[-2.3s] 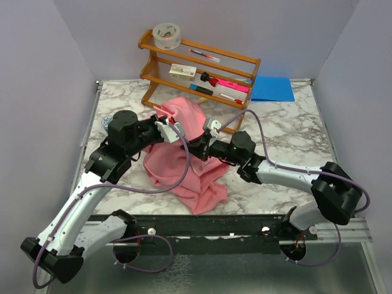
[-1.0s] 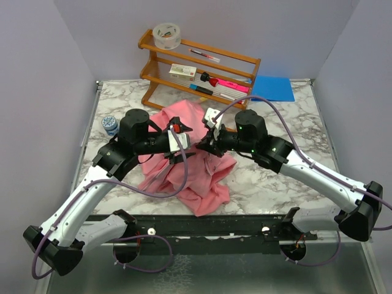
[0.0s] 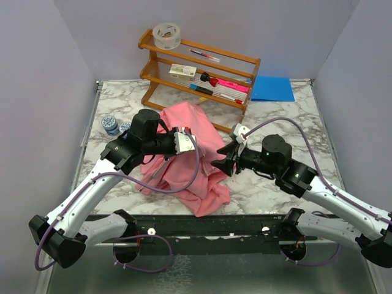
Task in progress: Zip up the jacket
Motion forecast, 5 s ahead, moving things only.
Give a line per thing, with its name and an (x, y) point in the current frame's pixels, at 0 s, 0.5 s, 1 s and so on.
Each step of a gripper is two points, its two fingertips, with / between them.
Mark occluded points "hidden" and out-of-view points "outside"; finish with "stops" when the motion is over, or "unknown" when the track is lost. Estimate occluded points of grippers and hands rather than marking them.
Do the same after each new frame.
robot's left gripper: (191, 145)/(191, 146) (190, 143)/(190, 143) (189, 143)/(189, 143) (188, 143)/(188, 144) (186, 139)/(186, 139) (185, 124)/(185, 124) (188, 122)/(188, 122) (190, 135)/(190, 136) (185, 140)/(185, 140) (187, 144)/(187, 144) (190, 146)/(190, 146)
robot's right gripper: (211, 163)/(216, 152) (202, 168)/(207, 157) (199, 163)/(204, 153) (199, 156)/(199, 155) (202, 155)/(202, 155) (209, 166)/(209, 166) (198, 155)/(203, 146) (206, 128)/(214, 123) (204, 156)/(210, 145) (205, 182)/(208, 170) (206, 169)/(209, 152)

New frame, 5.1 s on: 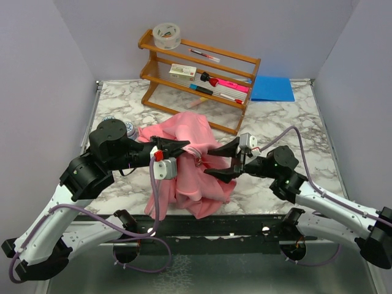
robot's left gripper: (190, 146)/(190, 146) (191, 146)/(191, 146) (191, 146)/(191, 147) (191, 146)/(191, 146) (191, 146)/(191, 147) (191, 150)/(191, 150) (188, 149)/(188, 150) (185, 149)/(185, 149) (175, 134)/(182, 157) (163, 118)/(184, 137) (138, 116)/(161, 116)
robot's right gripper: (204, 169)/(207, 152) (203, 172)/(202, 159) (200, 174)/(199, 159) (198, 167)/(197, 160) (196, 156)/(196, 156) (191, 163)/(191, 163) (200, 164)/(200, 164) (211, 158)/(211, 158) (244, 141)/(245, 142) (239, 128)/(258, 128) (261, 127)/(279, 133)

